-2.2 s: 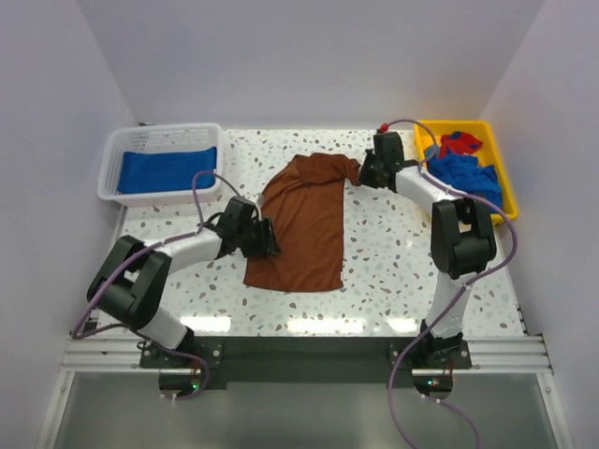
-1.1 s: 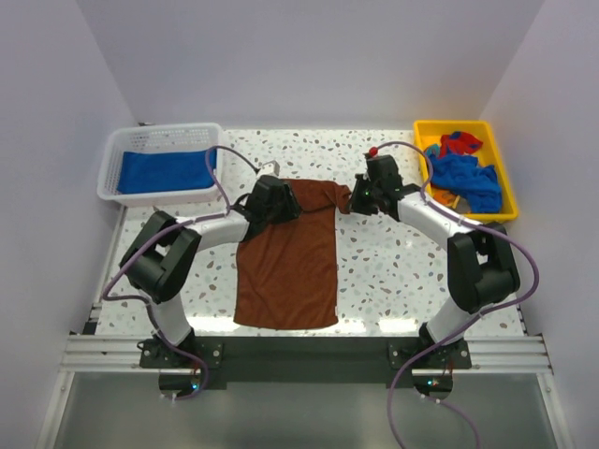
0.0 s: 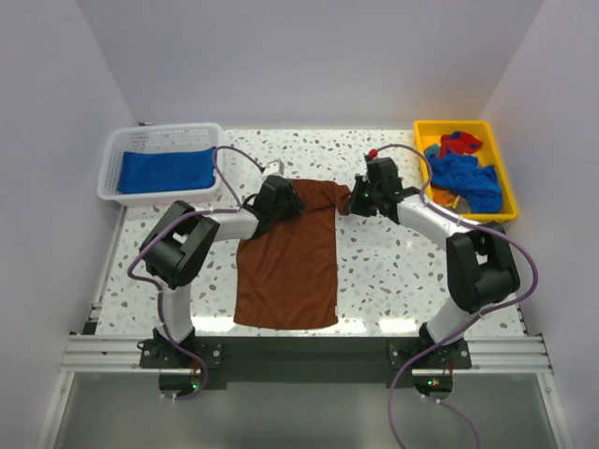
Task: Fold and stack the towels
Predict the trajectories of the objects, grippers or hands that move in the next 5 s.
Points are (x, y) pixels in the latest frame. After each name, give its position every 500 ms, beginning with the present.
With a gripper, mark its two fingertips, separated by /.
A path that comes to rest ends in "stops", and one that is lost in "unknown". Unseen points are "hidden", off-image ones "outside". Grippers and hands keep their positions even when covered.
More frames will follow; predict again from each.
brown towel: (292, 254) (292, 254) (291, 252) (291, 242) (293, 215) (299, 200) (300, 215) (300, 223) (301, 225) (302, 232) (302, 239)
robot's left gripper: (295, 207)/(304, 205) (296, 209)/(303, 207) (295, 206)/(296, 206) (269, 166)/(269, 166) (254, 120)/(254, 120) (252, 114)/(252, 114) (249, 168)/(249, 168) (244, 211)/(245, 211) (246, 217)/(246, 217) (252, 266)/(252, 266) (252, 273)/(252, 273)
robot's right gripper: (344, 209)/(344, 209) (344, 210)/(344, 210) (344, 210)/(344, 210) (352, 167)/(352, 167) (351, 111)/(351, 111) (349, 92)/(349, 92) (355, 158)/(355, 158) (351, 213)/(351, 213) (355, 206)/(355, 206) (359, 249)/(359, 249) (359, 266)/(359, 266)

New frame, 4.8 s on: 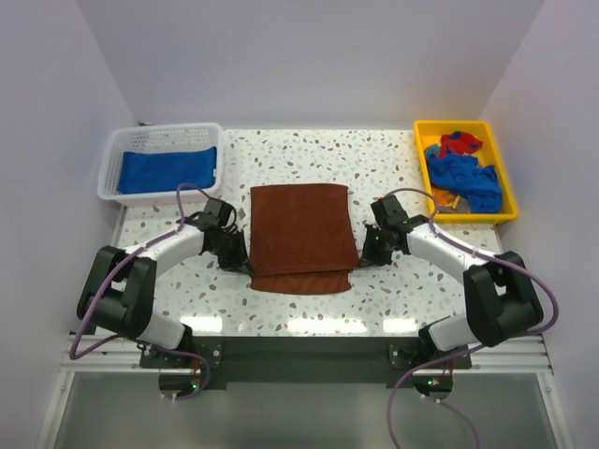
brown towel: (302, 239) (302, 239) (302, 242) (302, 247) (302, 249) (302, 249) (302, 249) (302, 249) (302, 250) (302, 255) (302, 255)
robot's left gripper: (252, 272)/(252, 272) (251, 259)/(251, 259) (250, 277)/(250, 277) (254, 294)/(255, 293) (243, 288)/(258, 284) (247, 284)/(257, 282) (248, 295)/(256, 293) (253, 296)/(253, 296) (251, 287)/(251, 287) (250, 304)/(252, 304) (245, 300)/(258, 298)
robot's right gripper: (359, 265)/(359, 265) (358, 254)/(358, 254) (360, 268)/(360, 268) (360, 283)/(360, 283) (359, 279)/(368, 281) (358, 282)/(366, 284) (356, 285)/(363, 287) (359, 287)/(360, 287) (364, 283)/(364, 283) (364, 294)/(364, 294) (363, 288)/(365, 288)

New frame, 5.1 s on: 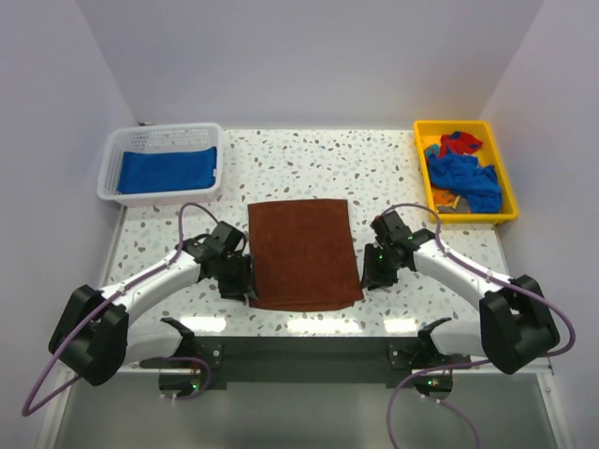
brown towel: (302, 255) (302, 255) (302, 255) (302, 255) (302, 257) (303, 261) (305, 266) stops
robot's left gripper: (246, 299)/(258, 297) (251, 302)/(253, 301) (251, 303)/(251, 303) (252, 291)/(252, 291) (245, 302)/(245, 302) (246, 314)/(251, 313) (245, 280)/(262, 278) (300, 281)/(307, 283) (301, 310)/(310, 314) (271, 228)/(295, 240) (254, 195)/(273, 210)
robot's right gripper: (360, 287)/(366, 288) (359, 294)/(367, 296) (358, 297)/(359, 297) (357, 279)/(357, 279) (366, 302)/(366, 302) (364, 311)/(369, 311) (350, 251)/(357, 250) (341, 210)/(344, 210) (344, 210)/(351, 209) (350, 198)/(358, 193) (348, 211)/(354, 205)

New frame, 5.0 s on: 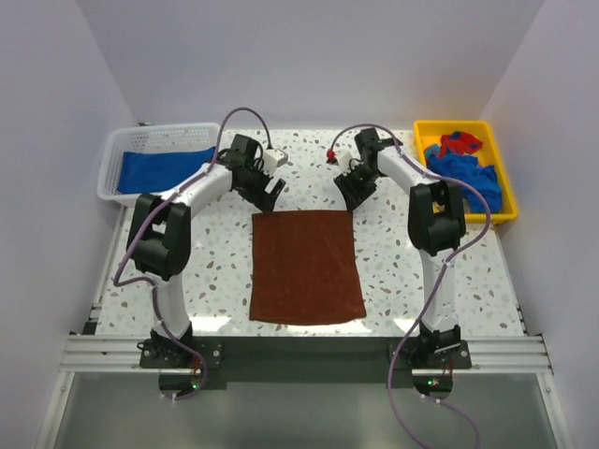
brown towel: (305, 268) (305, 268) (305, 268) (305, 268) (304, 258) (309, 209) (311, 209) (305, 228) (305, 230) (306, 238) (307, 249)
robot's left gripper: (254, 195)/(273, 210) (254, 203)/(270, 218) (254, 210)/(265, 220) (255, 214)/(260, 219) (253, 213)/(253, 213) (234, 135)/(234, 135) (235, 164)/(235, 164) (254, 181)/(254, 181) (255, 179)/(255, 179) (244, 218)/(244, 218) (249, 236)/(249, 236)
robot's right gripper: (348, 211)/(354, 205) (345, 214)/(346, 214) (345, 215)/(345, 215) (345, 215)/(345, 215) (347, 208)/(347, 208) (372, 139)/(372, 139) (392, 169)/(392, 169) (358, 182)/(358, 182) (354, 180)/(354, 180) (359, 205)/(359, 205) (367, 232)/(367, 232)

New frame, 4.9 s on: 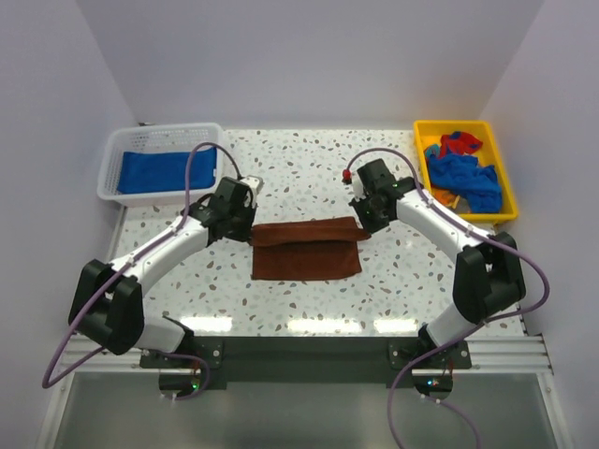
robot's left gripper: (249, 234)/(249, 234) (248, 251)/(248, 251) (250, 259)/(250, 259) (238, 258)/(261, 262) (274, 251)/(287, 253) (264, 280)/(270, 280) (262, 253)/(276, 252) (259, 259)/(271, 258) (243, 272)/(266, 268) (204, 251)/(230, 241) (196, 253)/(223, 245)
robot's right gripper: (367, 232)/(367, 232) (365, 241)/(365, 241) (363, 250)/(363, 250) (354, 255)/(364, 251) (341, 250)/(347, 248) (348, 265)/(355, 265) (342, 227)/(347, 226) (346, 228)/(351, 227) (335, 230)/(341, 229) (280, 272)/(285, 268) (270, 289)/(273, 284)

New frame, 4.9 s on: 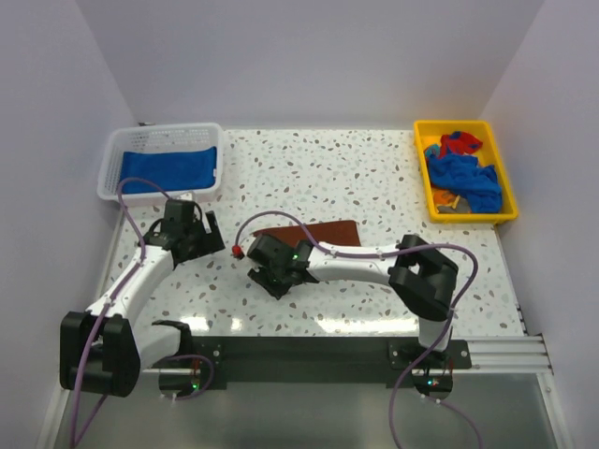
brown towel: (308, 253) (308, 253) (307, 253) (307, 254) (308, 254) (309, 253) (306, 252) (302, 250) (285, 236) (247, 203) (210, 171)
robot's left gripper: (197, 253)/(223, 245) (194, 250)/(220, 242) (191, 249)/(218, 241) (190, 249)/(217, 241) (190, 249)/(217, 241) (221, 260)/(245, 248) (249, 261)/(269, 246) (266, 256)/(267, 255) (254, 204)/(255, 204) (200, 142)/(200, 142) (154, 140)/(155, 140)
robot's right gripper: (271, 293)/(275, 288) (261, 264)/(265, 260) (263, 285)/(267, 280) (254, 283)/(268, 269) (263, 275)/(265, 273) (269, 269)/(269, 269) (266, 269)/(266, 269) (263, 269)/(265, 268) (266, 262)/(292, 247) (305, 266)/(332, 248) (307, 265)/(332, 245)

